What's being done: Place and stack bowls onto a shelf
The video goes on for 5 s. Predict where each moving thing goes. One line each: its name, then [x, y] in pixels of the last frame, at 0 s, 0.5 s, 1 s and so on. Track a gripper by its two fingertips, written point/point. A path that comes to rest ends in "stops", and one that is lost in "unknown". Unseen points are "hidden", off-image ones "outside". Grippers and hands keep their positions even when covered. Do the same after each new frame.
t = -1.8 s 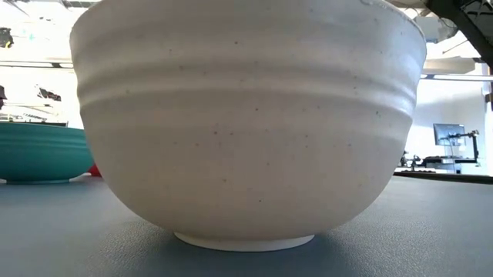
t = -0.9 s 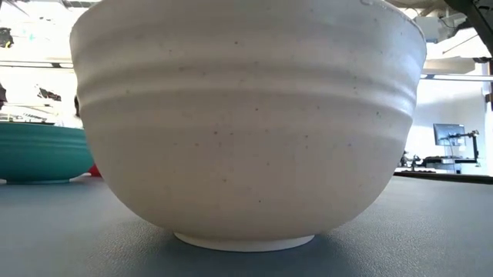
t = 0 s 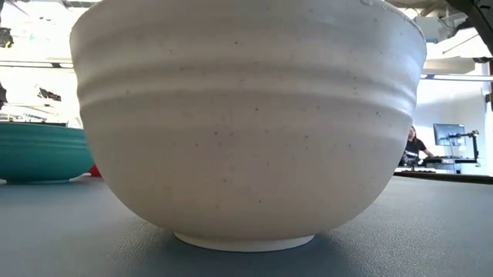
white ribbed bowl: [248, 115] [248, 115] [248, 115] [248, 115] [253, 90] [262, 46] [283, 60] [296, 90] [296, 96] stops
left gripper: outside outside outside outside outside [136, 31]/[143, 24] [141, 28]/[148, 22] [148, 34]/[157, 30] [148, 48]/[157, 45] [144, 64]/[153, 60] [134, 73]/[141, 64]
right gripper: outside outside outside outside outside [307, 48]/[312, 52] [313, 66]/[318, 70] [318, 88]/[324, 91] [312, 85]/[320, 90] [303, 69]/[313, 77] [289, 26]/[293, 38]

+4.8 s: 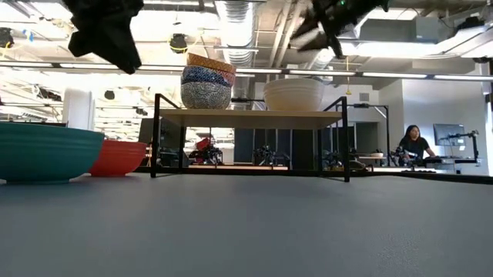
teal ribbed bowl: [34, 152] [34, 152] [34, 152] [34, 152] [36, 152] [38, 152] [125, 74] [197, 54] [234, 47] [250, 44] [259, 42]
left gripper: [130, 74]/[139, 66] [141, 72]/[147, 61] [92, 91]/[94, 59] [38, 118]/[46, 100] [20, 132]/[30, 124] [26, 135]/[33, 129] [80, 53]/[86, 46] [148, 41]/[153, 36] [189, 27]/[193, 23] [213, 21]/[218, 16] [224, 19]/[231, 13]
right gripper: [291, 38]/[298, 51] [284, 2]/[281, 11] [292, 0]/[290, 11] [294, 0]/[292, 6] [294, 0]/[291, 5] [293, 0]/[291, 5] [288, 0]/[284, 5] [275, 20]/[276, 28] [272, 36]/[285, 50] [279, 46]/[290, 57] [289, 49]/[294, 54]

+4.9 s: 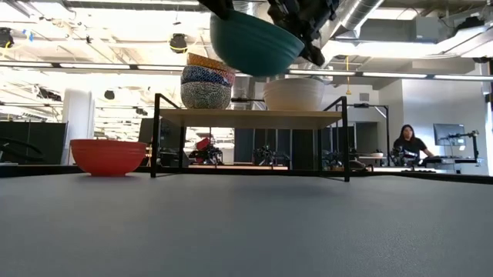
teal ribbed bowl: [255, 43] [271, 40] [299, 65] [291, 79] [297, 85] [297, 85] [295, 84] [293, 84] [293, 83] [288, 82] [287, 82]
left gripper: [224, 19]/[231, 13] outside [141, 11]/[145, 8] [143, 23]/[152, 14] [127, 24]/[137, 15] [110, 57]/[120, 49] [98, 59]/[108, 50] [85, 55]/[94, 42] [76, 46]/[86, 29] outside outside
right gripper: [287, 51]/[292, 56] [295, 43]/[301, 47] [319, 67]/[324, 71] [313, 79]/[318, 83] [300, 71]/[315, 75] [307, 73]/[323, 79] [307, 74]/[324, 80] [305, 72]/[321, 78] [308, 72]/[322, 77] [300, 47]/[310, 56] [291, 13]/[297, 27]

